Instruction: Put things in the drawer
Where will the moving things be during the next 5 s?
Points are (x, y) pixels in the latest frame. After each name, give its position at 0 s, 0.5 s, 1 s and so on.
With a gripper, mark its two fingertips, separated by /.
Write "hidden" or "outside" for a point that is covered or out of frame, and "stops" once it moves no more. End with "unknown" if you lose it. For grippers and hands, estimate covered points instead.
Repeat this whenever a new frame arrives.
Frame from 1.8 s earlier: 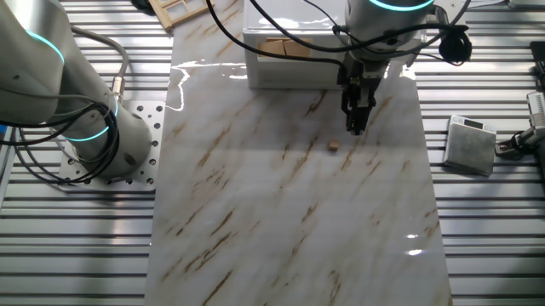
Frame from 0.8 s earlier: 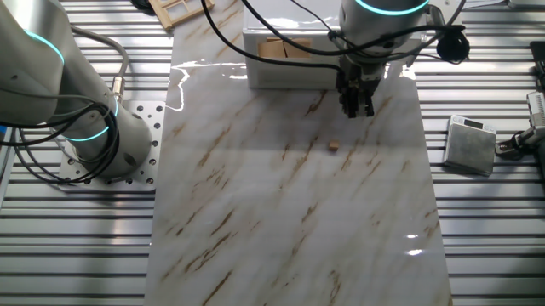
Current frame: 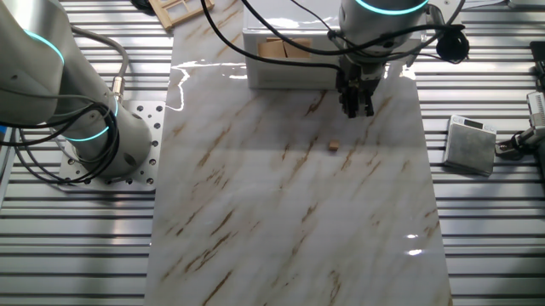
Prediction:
gripper: (347, 111)/(347, 111) (347, 110)/(347, 110) (347, 111)/(347, 111) (347, 111)/(347, 111) (347, 111)/(347, 111) (348, 112)/(348, 112) (364, 129)/(364, 129) (373, 145)/(373, 145) stops

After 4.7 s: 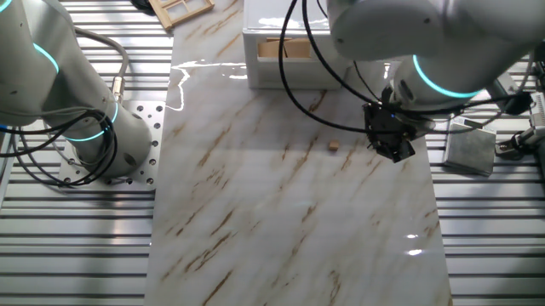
gripper: (371, 147)/(371, 147) (372, 147)/(372, 147) (367, 145)/(367, 145) (364, 143)/(364, 143) (357, 138)/(365, 150) (350, 135)/(360, 149) (345, 134)/(355, 148) (345, 133)/(355, 147) (345, 134)/(355, 147) (347, 137)/(352, 144) (347, 137)/(353, 144)

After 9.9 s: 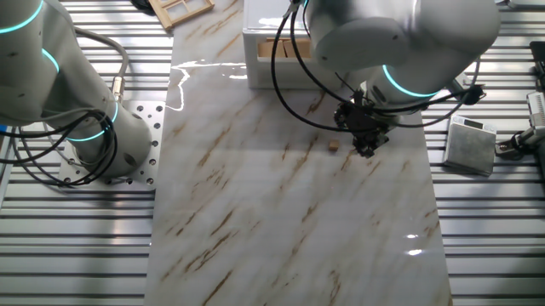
gripper: (341, 134)/(352, 149) (336, 130)/(348, 153) (331, 132)/(340, 155) (331, 132)/(339, 155) (333, 132)/(340, 154) (333, 136)/(338, 151) stops

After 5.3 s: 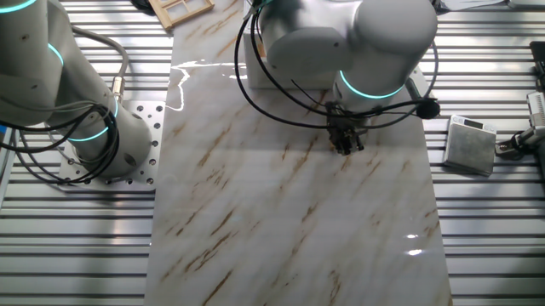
small wooden cube: (335, 145) (337, 141) (342, 132) (348, 122) (353, 115) stops
gripper: (334, 140)/(337, 148) (337, 136)/(341, 144) (343, 126)/(347, 133) (349, 115)/(354, 123) (355, 108)/(359, 115) stops

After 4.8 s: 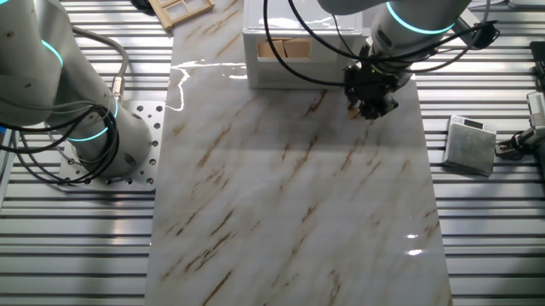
small wooden cube: (353, 113) (353, 112) (353, 111) (353, 102) (351, 88) (350, 77) (350, 77) (350, 77) (350, 68) (349, 59) (369, 34)
gripper: (352, 109)/(358, 116) (352, 109)/(358, 116) (353, 108)/(359, 115) (346, 91)/(352, 98) (349, 71)/(356, 79) (348, 71)/(355, 79) (349, 71)/(356, 79) (348, 71)/(356, 79) (348, 70)/(356, 78) (349, 50)/(356, 58) (372, 24)/(379, 32)

